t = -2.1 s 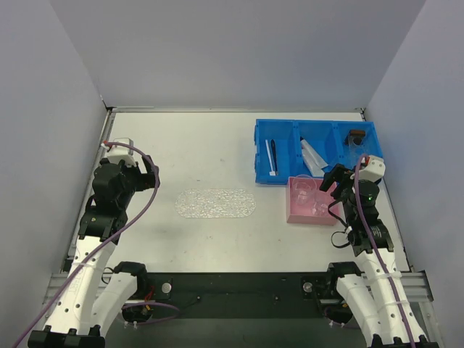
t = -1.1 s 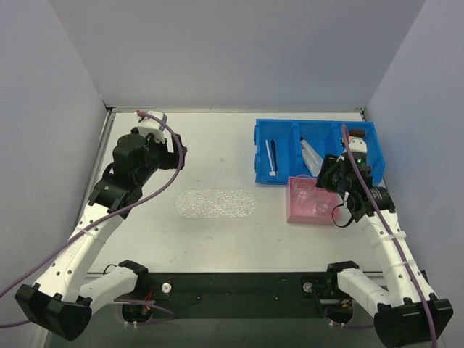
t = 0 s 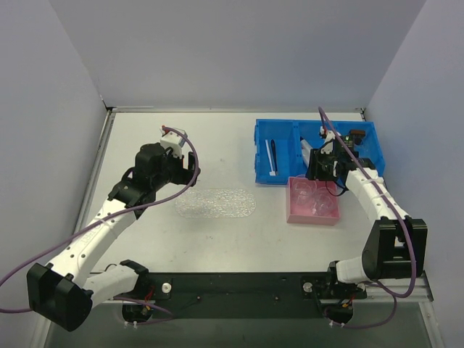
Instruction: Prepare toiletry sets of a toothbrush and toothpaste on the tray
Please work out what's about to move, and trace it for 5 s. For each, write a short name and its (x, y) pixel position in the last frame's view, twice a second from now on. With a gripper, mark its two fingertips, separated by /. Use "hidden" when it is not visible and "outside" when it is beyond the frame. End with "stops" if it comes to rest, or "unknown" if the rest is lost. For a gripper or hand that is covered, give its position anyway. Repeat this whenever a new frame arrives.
clear plastic cup: (303, 189) (303, 189) (302, 188) (301, 185) (297, 178) (272, 178) (229, 186) (224, 186) (219, 188) (214, 189) (190, 189)
robot's left gripper: (179, 163)/(200, 170) (179, 163)/(200, 170) (179, 163)/(200, 170) (180, 164)/(200, 170) (182, 164)/(199, 170) (194, 165)/(210, 172) (210, 178)/(225, 184) (211, 181)/(223, 186) (212, 185)/(213, 185) (209, 187)/(210, 187) (167, 184)/(168, 184)
robot's right gripper: (307, 176)/(318, 176) (308, 178)/(317, 178) (309, 180)/(314, 180) (310, 182)/(313, 182) (315, 172)/(318, 172) (283, 174)/(286, 173) (237, 181)/(240, 181) (233, 180)/(235, 179) (228, 182)/(231, 181) (228, 181)/(244, 176) (289, 171)/(310, 172)

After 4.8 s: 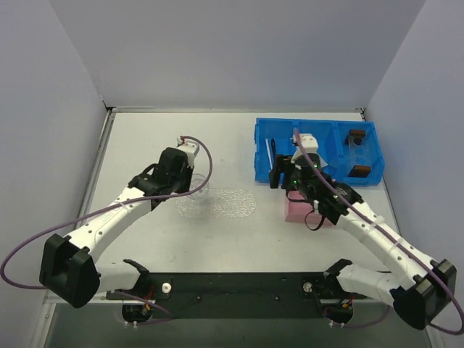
clear plastic cup: (198, 187) (176, 192) (176, 197) (177, 199) (178, 199) (178, 198) stops
robot's left gripper: (187, 183)/(188, 184) (163, 190)/(165, 190) (166, 194)/(167, 194) (166, 197)/(168, 197) (167, 197)/(168, 197) (167, 196)/(168, 196) (167, 195)/(168, 195) (167, 194)/(168, 194) (168, 193)/(169, 194) stops
robot's right gripper: (269, 175)/(289, 173) (295, 180)/(317, 179) (299, 181)/(321, 181) stops

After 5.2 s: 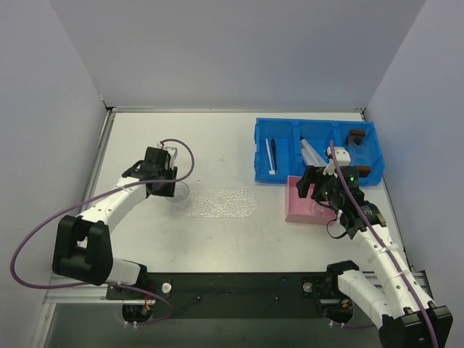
robot's left gripper: (164, 192)/(172, 193) (161, 187)/(171, 188) (156, 171)/(168, 173) (167, 147)/(179, 149) (166, 150)/(178, 152) stops
robot's right gripper: (298, 184)/(319, 184) (298, 184)/(320, 184) (306, 176)/(328, 177) (345, 141)/(366, 148) (355, 149)/(371, 155) (347, 158)/(361, 162) (347, 158)/(360, 162) (345, 161)/(355, 163) (345, 161)/(354, 163) (345, 161)/(353, 163) (349, 155)/(356, 157)

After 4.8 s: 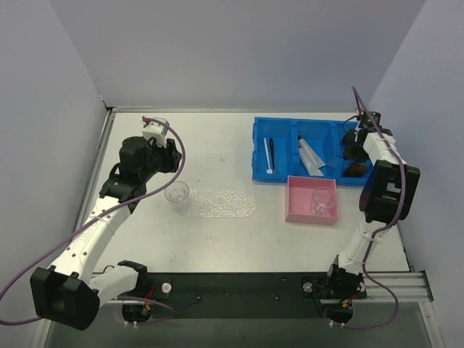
clear holder with brown wooden ends: (353, 153) (353, 150) (357, 146) (349, 144) (326, 148) (318, 150) (311, 152) (304, 158) (286, 174) (261, 188) (254, 201)
robot's left gripper: (169, 152)/(181, 154) (169, 152)/(181, 155) (170, 152)/(182, 155) (185, 155)/(196, 158) (247, 150)/(261, 155) (289, 155)/(304, 160) (299, 156)/(308, 159) (302, 158)/(302, 158) (278, 165)/(278, 165) (256, 190)/(256, 190) (253, 198)/(253, 198)
robot's right gripper: (346, 159)/(354, 161) (351, 153)/(358, 155) (356, 149)/(363, 151) (349, 148)/(356, 150) (330, 156)/(335, 157) (319, 163)/(323, 164) (311, 164)/(315, 164) (302, 166)/(314, 168) (309, 159)/(330, 157) (291, 179)/(309, 171) (274, 195)/(290, 184)

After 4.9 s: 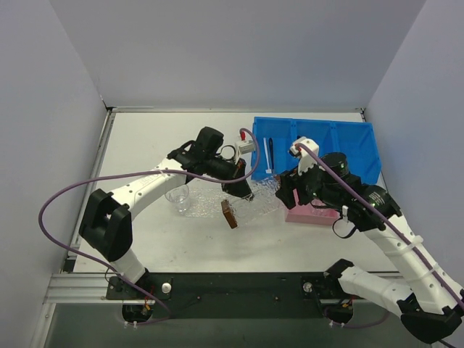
clear holder with brown wooden ends: (254, 201) (254, 201) (255, 200) (255, 201) (256, 201) (254, 197) (250, 196) (247, 195) stops
robot's left gripper: (253, 198)/(253, 198) (253, 198)/(253, 198) (253, 197)/(253, 197) (249, 191)/(253, 196) (235, 173)/(243, 181) (228, 177)/(241, 185) (214, 188)/(232, 192) (215, 192)/(232, 195) (215, 194)/(228, 196) (218, 196)/(230, 199) (218, 189)/(235, 196)
robot's right gripper: (277, 193)/(293, 182) (273, 195)/(287, 187) (275, 191)/(286, 185) (274, 196)/(286, 192) (278, 197)/(289, 194) (274, 194)/(285, 193) (269, 192)/(280, 192) (266, 194)/(277, 193) (264, 195)/(276, 195) (266, 201)/(277, 201) (268, 196)/(278, 197)

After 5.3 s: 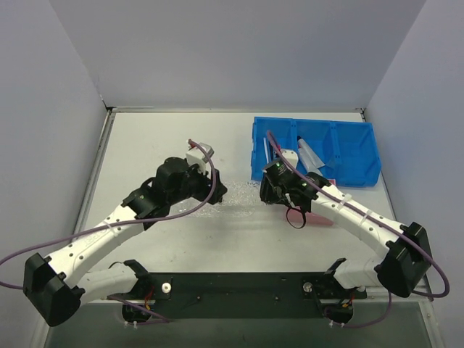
clear holder with brown wooden ends: (244, 194) (232, 196) (228, 199) (224, 201) (222, 200) (221, 202) (220, 202) stops
robot's left gripper: (211, 181)/(227, 189) (174, 163)/(195, 173) (170, 164)/(191, 173) stops
robot's right gripper: (264, 196)/(275, 197) (251, 197)/(262, 198) (244, 202)/(254, 202) (242, 202)/(252, 202) (241, 202)/(251, 203) (239, 201)/(249, 201) (237, 202)/(247, 203) stops

